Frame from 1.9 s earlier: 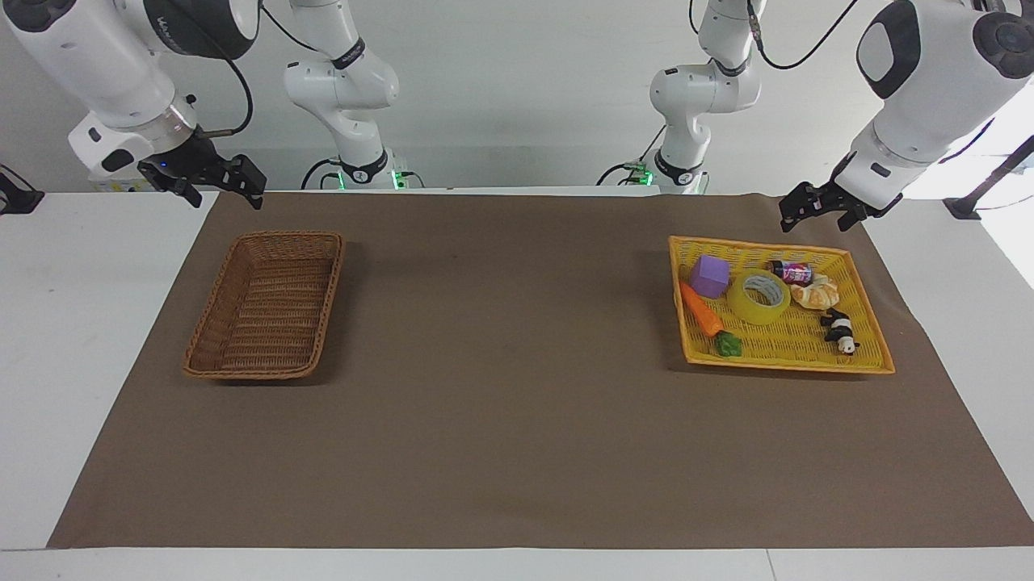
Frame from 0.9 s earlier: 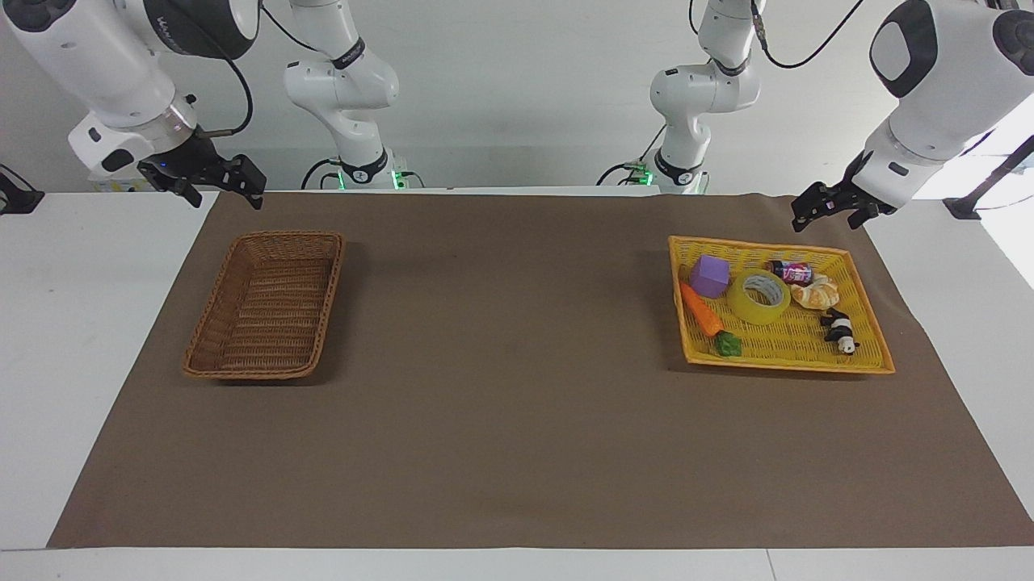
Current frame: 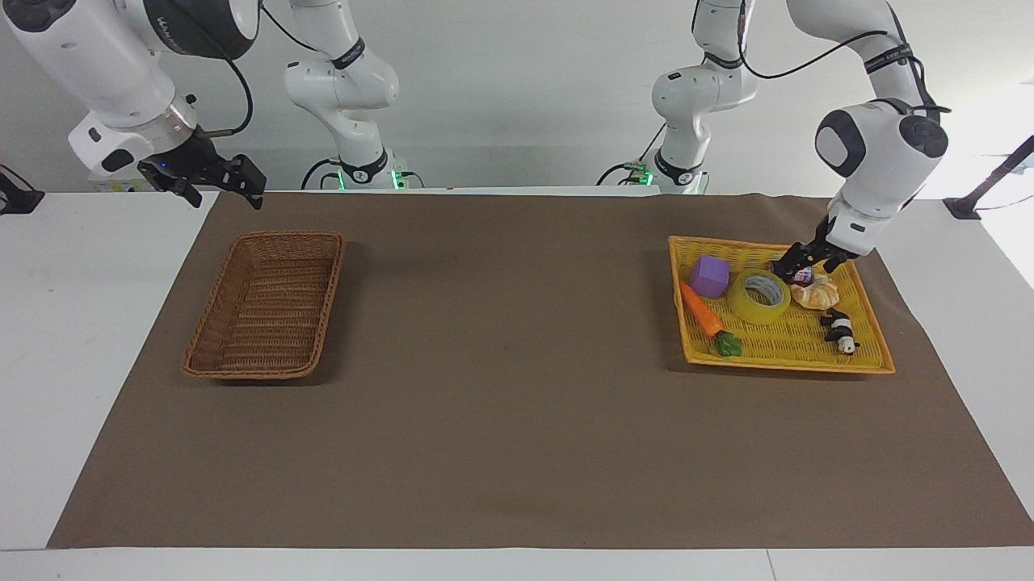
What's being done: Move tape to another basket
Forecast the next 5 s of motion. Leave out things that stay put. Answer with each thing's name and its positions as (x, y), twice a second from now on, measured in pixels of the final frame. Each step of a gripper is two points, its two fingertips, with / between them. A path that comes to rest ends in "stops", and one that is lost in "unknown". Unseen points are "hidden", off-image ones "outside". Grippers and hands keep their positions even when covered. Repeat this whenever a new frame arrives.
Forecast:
yellow tape roll: (758, 295) (758, 295) (758, 295) (758, 295) (756, 293) (741, 271) (671, 244) (598, 230) (574, 220) stops
left gripper: (197, 207)/(258, 208) (197, 207)/(258, 208) (197, 207)/(258, 208) (197, 207)/(258, 208) (197, 207)/(258, 208) (197, 207)/(258, 208) (197, 207)/(258, 208) (202, 208)/(263, 206) (303, 215)/(351, 190) (444, 230)/(479, 200) (516, 226)/(544, 202)
right gripper: (777, 279)/(814, 276) (766, 289)/(793, 288) (762, 294)/(786, 295) (758, 294)/(778, 298) (757, 292)/(772, 297) (748, 269)/(761, 277) (682, 240)/(694, 250) (608, 227)/(618, 238) (582, 217)/(592, 228) stops

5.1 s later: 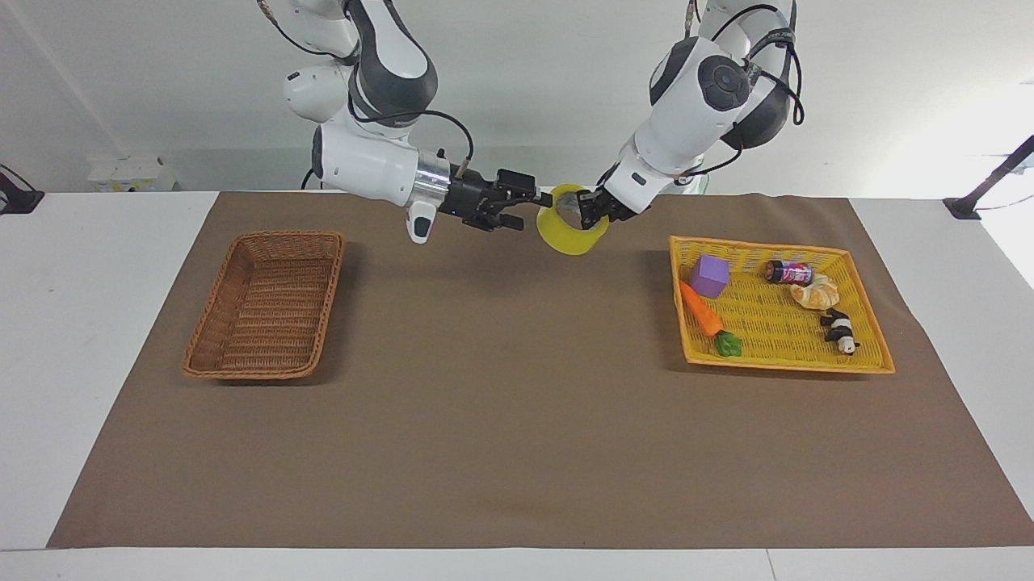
yellow tape roll: (572, 220) (572, 220) (573, 218) (574, 218) (572, 221) (567, 230) (501, 252) (333, 268) (278, 286) stops
left gripper: (523, 224)/(551, 202) (543, 220)/(570, 199) (550, 218)/(568, 205) (551, 218)/(567, 207) (548, 219)/(564, 209) (545, 221)/(562, 211) (477, 239)/(494, 229) (308, 255)/(327, 244) (250, 276)/(270, 266) (257, 281)/(276, 270) (250, 289)/(272, 270)
right gripper: (580, 216)/(590, 228) (580, 216)/(590, 228) (581, 215)/(591, 226) (582, 215)/(591, 226) (579, 217)/(598, 226) (669, 209)/(714, 205) (806, 214)/(857, 210) (843, 213)/(893, 210) (832, 215)/(884, 213) (793, 233)/(846, 236) (796, 231)/(853, 234)

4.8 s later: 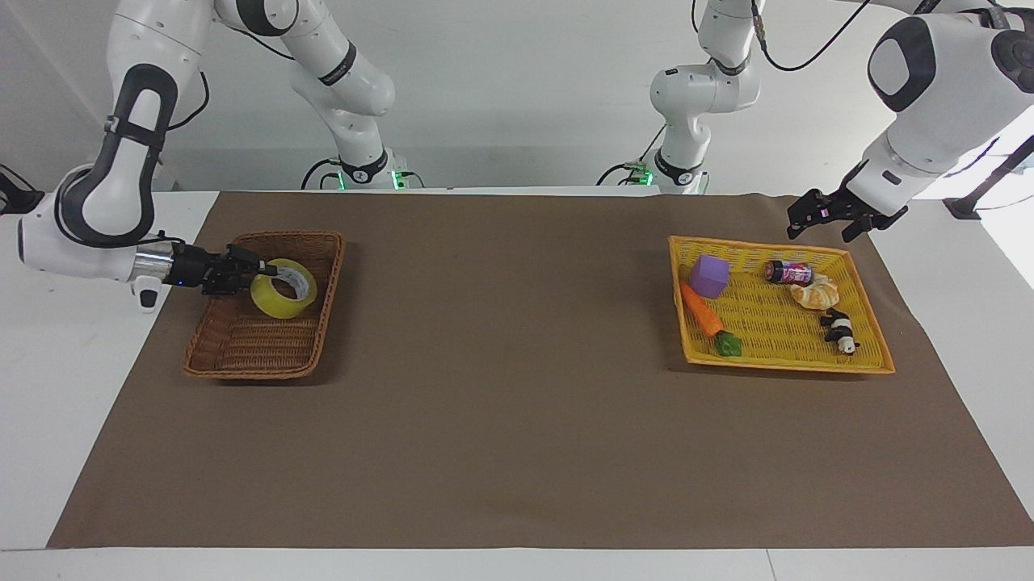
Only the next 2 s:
left gripper: (258, 282)/(278, 271) (241, 296)/(266, 270) (199, 280)/(245, 254) (182, 240)/(241, 226) (183, 207)/(247, 203)
right gripper: (790, 237)/(845, 240) (804, 224)/(861, 227) (801, 223)/(861, 226) (805, 222)/(864, 224) (810, 220)/(869, 220)

